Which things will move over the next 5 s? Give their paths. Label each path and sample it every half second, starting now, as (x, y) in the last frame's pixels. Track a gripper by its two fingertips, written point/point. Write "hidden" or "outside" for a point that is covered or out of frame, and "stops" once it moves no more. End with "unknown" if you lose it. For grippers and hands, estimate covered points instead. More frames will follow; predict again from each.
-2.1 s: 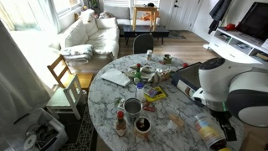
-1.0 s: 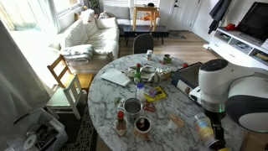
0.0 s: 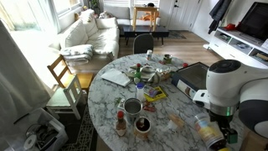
clear plastic tub: (209, 130) (207, 130) (205, 127) (203, 121) (204, 116) (203, 114) (200, 116) (202, 118) (206, 119) stops
brown bottle with yellow cap: (212, 135) (210, 135) (208, 132) (205, 126) (204, 119) (202, 114) (198, 114) (201, 116) (206, 117) stops
gripper: (213, 121)/(226, 140) (212, 123)/(225, 141) (205, 118)/(214, 136) (206, 112)/(210, 126) (204, 108)/(205, 113) (203, 102)/(203, 104) (200, 102)/(200, 103) (197, 97)/(197, 98) (198, 98)/(198, 103) (199, 94)/(201, 105) (198, 97)/(201, 105)

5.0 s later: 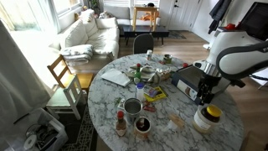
clear plastic tub: (207, 119) (201, 118) (201, 117) (201, 106) (201, 93) (200, 84) (205, 68) (203, 66) (198, 71) (195, 74) (193, 76)
brown bottle with yellow cap: (207, 118) (202, 117) (202, 117) (202, 105) (202, 92) (202, 83) (206, 67) (204, 65) (199, 70) (196, 72) (193, 74)
gripper: (198, 97)/(201, 105) (200, 102)/(202, 105) (201, 104)/(204, 108) (203, 102)/(203, 103) (206, 87)/(206, 87) (207, 77)/(207, 77) (215, 62)/(215, 62) (215, 60)/(215, 60) (209, 68)/(208, 68) (205, 72)/(204, 71) (203, 73)/(200, 72)

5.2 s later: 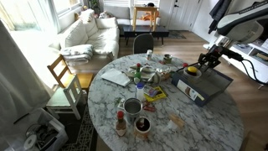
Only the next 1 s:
gripper: (204, 71)/(199, 70) (212, 59)/(202, 56) (222, 45)/(214, 47)

